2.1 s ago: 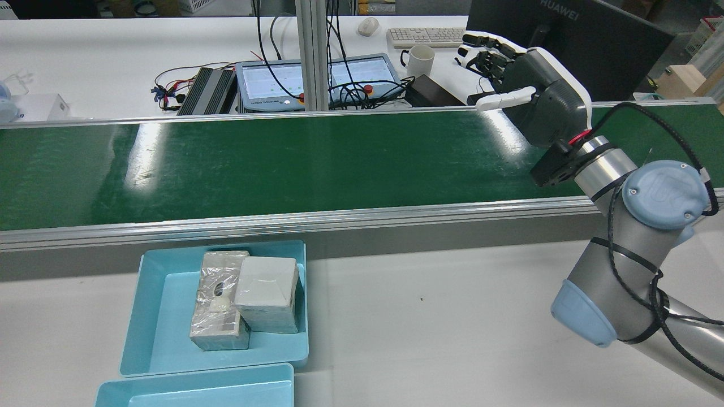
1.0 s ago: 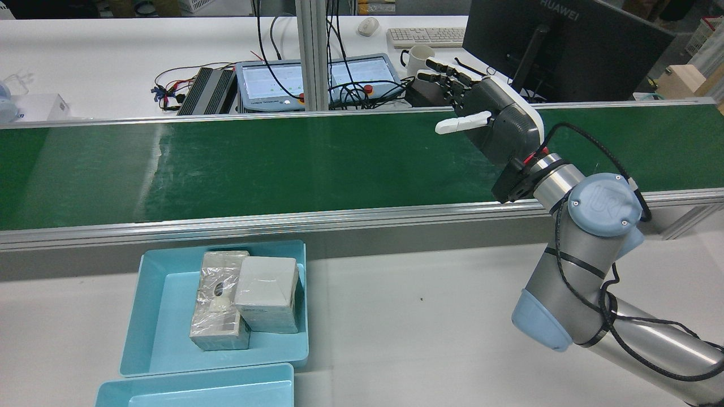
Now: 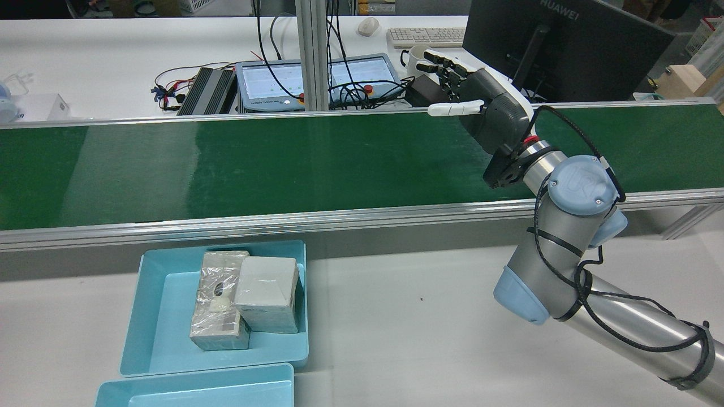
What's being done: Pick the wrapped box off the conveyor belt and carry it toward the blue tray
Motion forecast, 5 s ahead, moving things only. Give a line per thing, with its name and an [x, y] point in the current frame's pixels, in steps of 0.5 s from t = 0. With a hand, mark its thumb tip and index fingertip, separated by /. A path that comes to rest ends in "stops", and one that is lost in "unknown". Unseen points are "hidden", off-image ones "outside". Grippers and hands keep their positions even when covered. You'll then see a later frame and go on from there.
tall white plastic-wrapped box: hidden hidden hidden [5, 159] [14, 155] [24, 149] [34, 143] [50, 141] [70, 139] [91, 138] [116, 137]

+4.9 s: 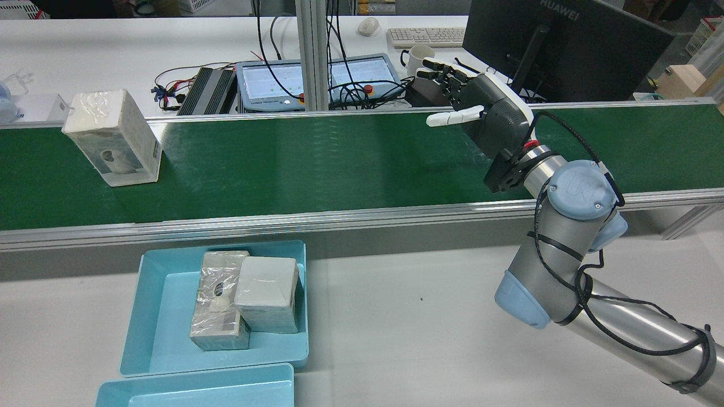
tall white plastic-wrapped box: [113, 137] [136, 136] [158, 134] [179, 133] [201, 132] [221, 131] [244, 130] [267, 129] [290, 129] [313, 128] [334, 128]
white and black five-fingered robot hand: [427, 121]/[423, 59] [428, 120]/[424, 58] [425, 119]/[423, 58] [423, 118]/[421, 58] [419, 118]/[417, 58] [411, 121]/[408, 61] [403, 125]/[402, 65] [396, 129]/[396, 69] [379, 132]/[381, 72] [359, 134]/[362, 74] [340, 137]/[346, 76]

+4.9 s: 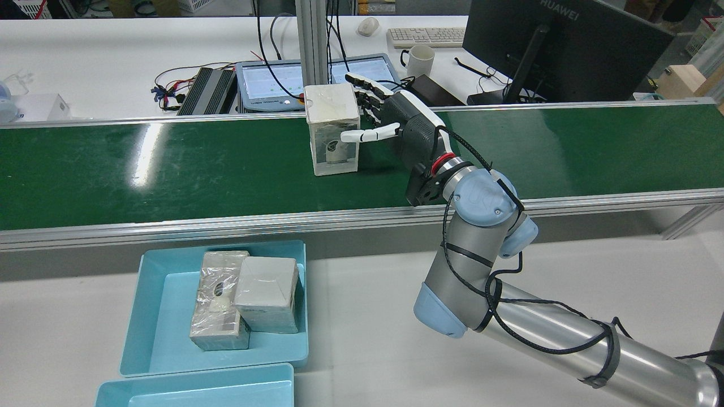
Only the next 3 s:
tall white plastic-wrapped box: [334, 128] [334, 127] [330, 120] [279, 144] [210, 200] [188, 241] [172, 269]
white and black five-fingered robot hand: [342, 137]/[346, 76] [330, 139]/[344, 80] [320, 128]/[339, 71] [266, 144]/[285, 80] [182, 208]/[208, 140] [160, 263]/[184, 183] [144, 303]/[164, 187]

